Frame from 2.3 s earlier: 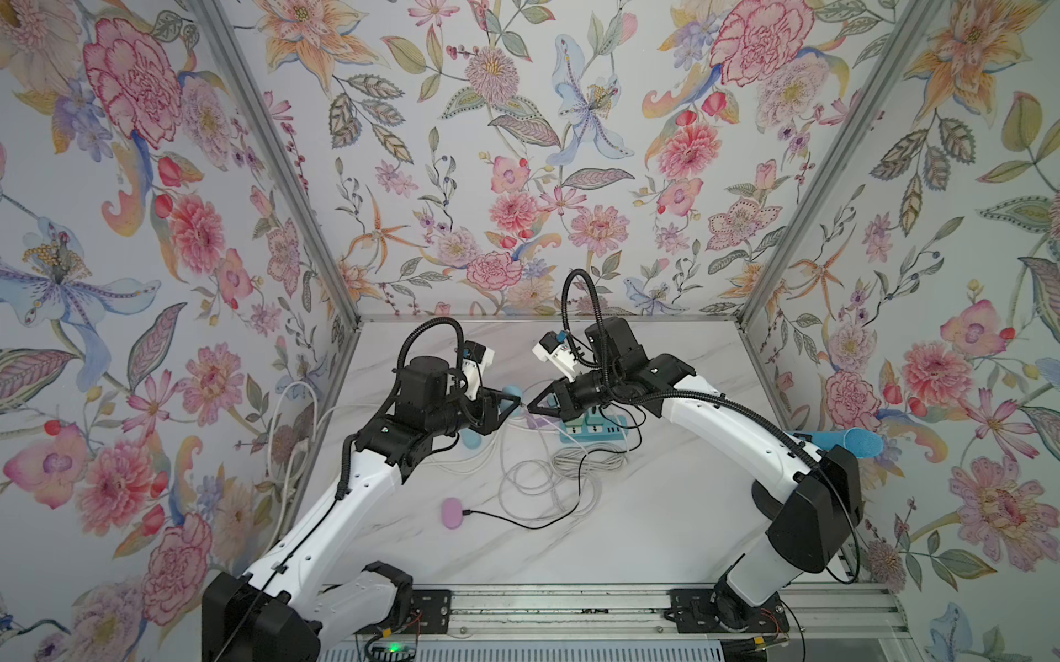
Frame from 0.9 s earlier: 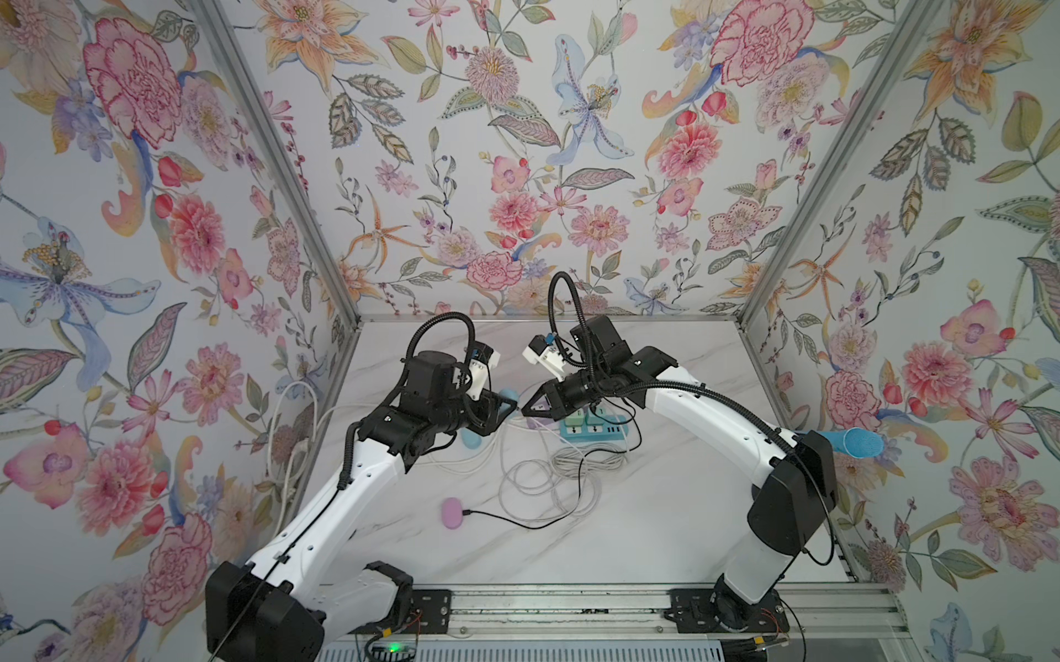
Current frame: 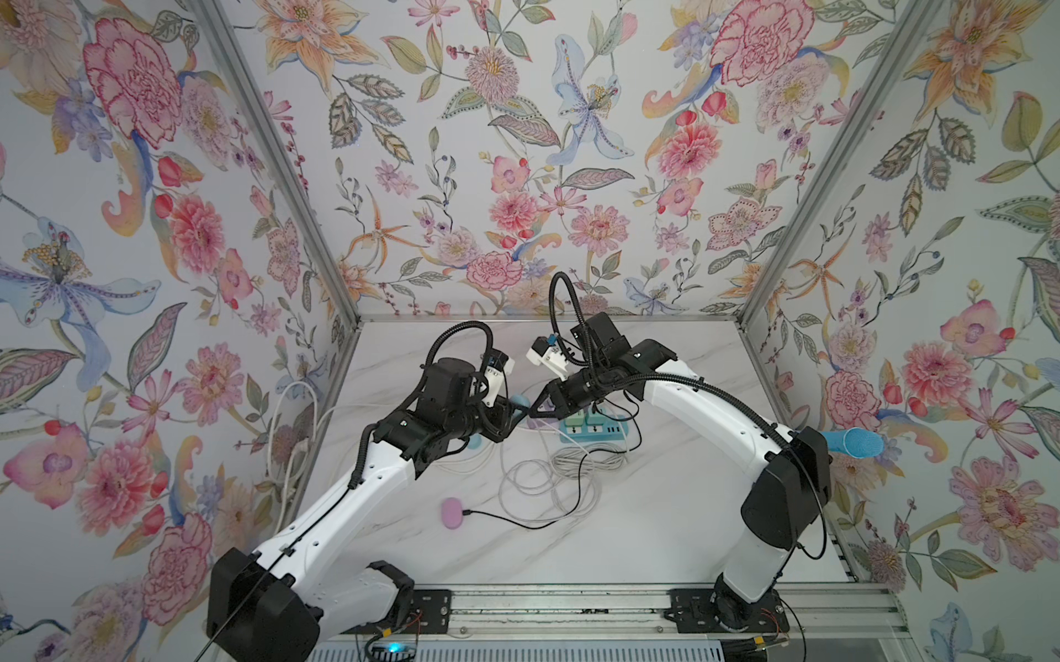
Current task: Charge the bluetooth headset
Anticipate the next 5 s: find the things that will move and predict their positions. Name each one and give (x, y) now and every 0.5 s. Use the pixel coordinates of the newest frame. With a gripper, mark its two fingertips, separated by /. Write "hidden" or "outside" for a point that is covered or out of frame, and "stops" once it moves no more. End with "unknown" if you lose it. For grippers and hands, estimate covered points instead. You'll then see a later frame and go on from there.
blue oval headset case: (518, 407) (525, 406) (519, 404) (517, 404) (514, 405) (509, 407) (507, 410) hidden hidden (434, 500) (434, 500)
robot's left gripper: (515, 406)/(529, 413) (519, 403)/(533, 409) (511, 404)/(525, 408) (510, 404)/(523, 408) (508, 404)/(522, 408) (503, 407)/(517, 410) (490, 414)/(504, 415) (439, 472)/(455, 468) (424, 492)/(440, 486) (417, 499)/(440, 489) (414, 496)/(440, 485)
robot's right gripper: (529, 413)/(529, 413) (537, 406)/(546, 402) (547, 404)/(556, 398) (532, 412)/(538, 408) (530, 414)/(531, 413) (523, 414)/(523, 414) (535, 406)/(544, 404) (559, 397)/(568, 394) (554, 410)/(563, 407) (557, 417)/(566, 413) (556, 418)/(566, 415)

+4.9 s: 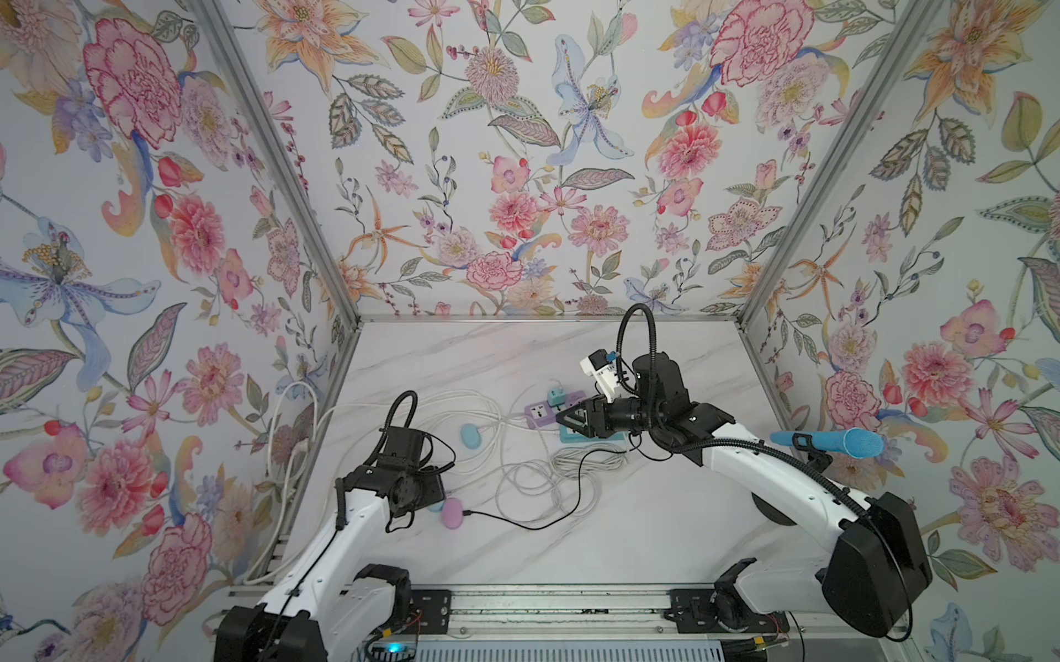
pink oval headset case: (451, 513) hidden hidden hidden hidden hidden hidden (499, 450) (499, 448) stops
black charging cable: (573, 500) (573, 500) (573, 500) (578, 502) (582, 503) (584, 501) (587, 499) (593, 491) stops
robot's left gripper: (414, 499)/(440, 488) (448, 507)/(475, 500) (447, 518)/(474, 510) (450, 511)/(475, 504) (451, 515)/(474, 509) (458, 509)/(478, 504) (463, 502)/(480, 499) (485, 444)/(502, 444) stops
robot's right gripper: (557, 418)/(566, 414) (549, 427)/(558, 424) (543, 435)/(552, 430) (543, 434)/(553, 429) (544, 433)/(553, 428) (545, 432)/(554, 428) (545, 437)/(553, 432) (523, 463)/(529, 456) (515, 454)/(520, 448) (515, 445)/(516, 444) (515, 443)/(515, 443)

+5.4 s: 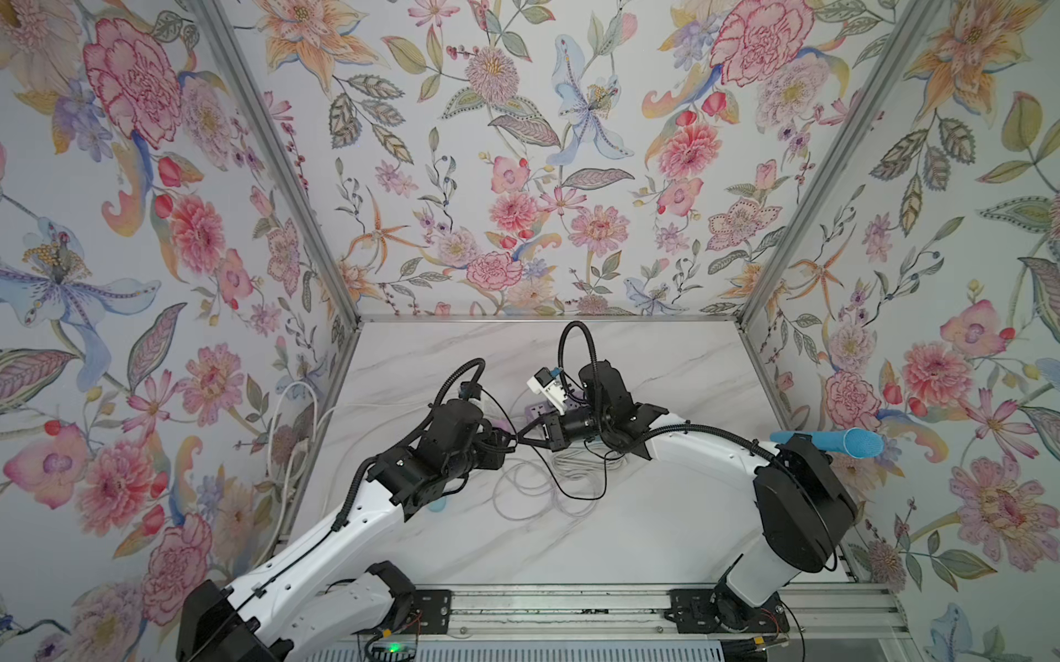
black charging cable: (596, 483) (598, 485) (595, 493) (590, 502) (588, 503) (588, 503) (590, 501) (594, 497) stops
robot's left gripper: (495, 438)/(511, 438) (498, 439)/(514, 440) (491, 471)/(507, 470) (464, 522)/(481, 518) (460, 524)/(484, 517) (458, 524)/(480, 518) (462, 521)/(478, 516) (466, 506)/(482, 502) (486, 457)/(502, 457) stops
robot's right gripper: (514, 440)/(514, 440) (514, 441)/(516, 440) (533, 429)/(539, 425) (546, 423)/(553, 419) (546, 424)/(553, 420) (545, 425)/(552, 422) (543, 428)/(550, 424) (531, 447)/(537, 442) (522, 467)/(528, 460) (516, 458)/(520, 455) (514, 456)/(514, 456)

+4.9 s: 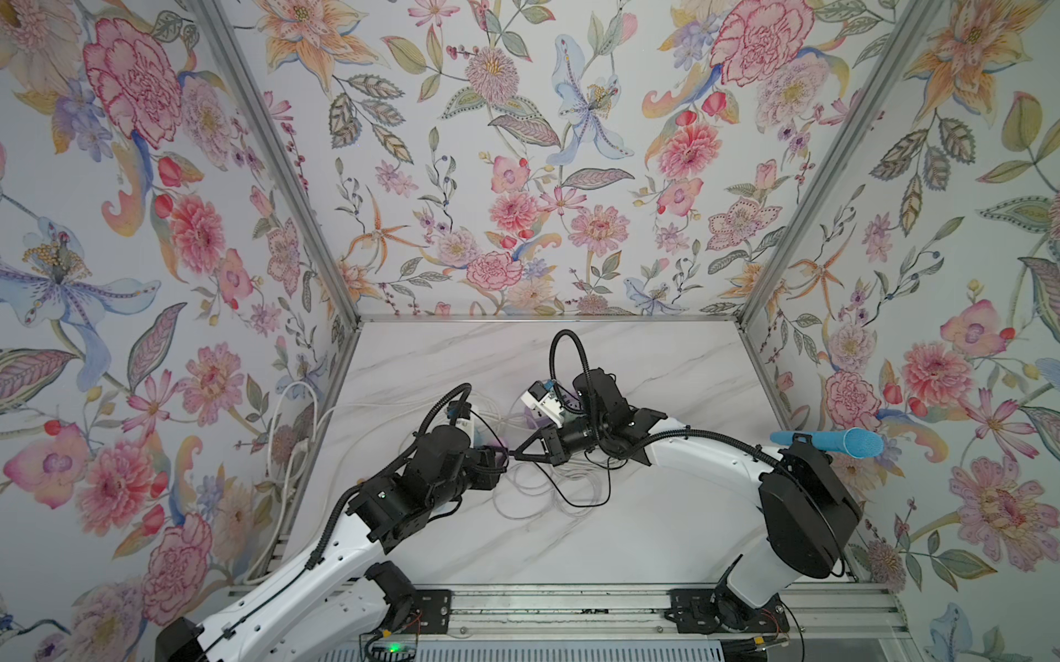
pink oval headset case: (495, 457) (496, 455) (493, 457) (489, 468) hidden hidden (457, 520) stops
robot's left gripper: (491, 453)/(506, 452) (491, 452)/(506, 452) (487, 451)/(503, 451) (469, 479)/(485, 476) (451, 522)/(467, 517) (446, 520)/(470, 512) (452, 433)/(481, 426) (462, 429)/(488, 424) (460, 426)/(486, 421) (418, 379)/(463, 378) (375, 416)/(419, 412)
robot's right gripper: (515, 456)/(515, 456) (511, 456)/(511, 456) (504, 454)/(505, 453) (520, 453)/(527, 449) (536, 446)/(544, 443) (535, 447)/(543, 444) (534, 446)/(544, 443) (537, 441)/(548, 438) (531, 436)/(541, 434) (595, 396)/(631, 392) (663, 421)/(708, 421)

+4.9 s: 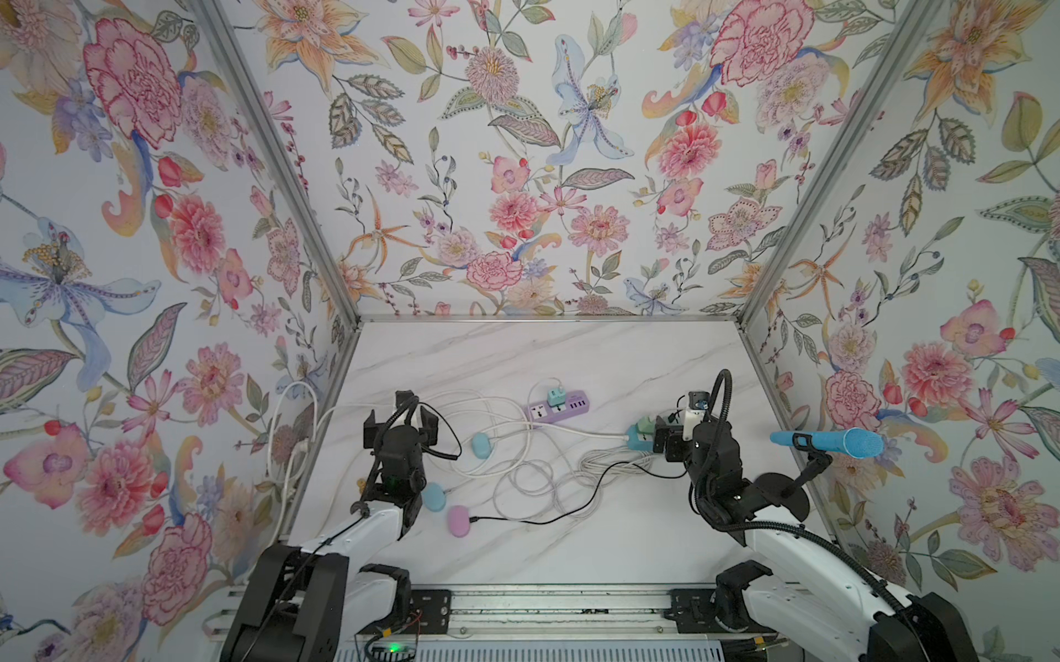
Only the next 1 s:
robot's right gripper: (659, 418)/(704, 417) (681, 417)/(724, 423) (682, 410)/(723, 415)

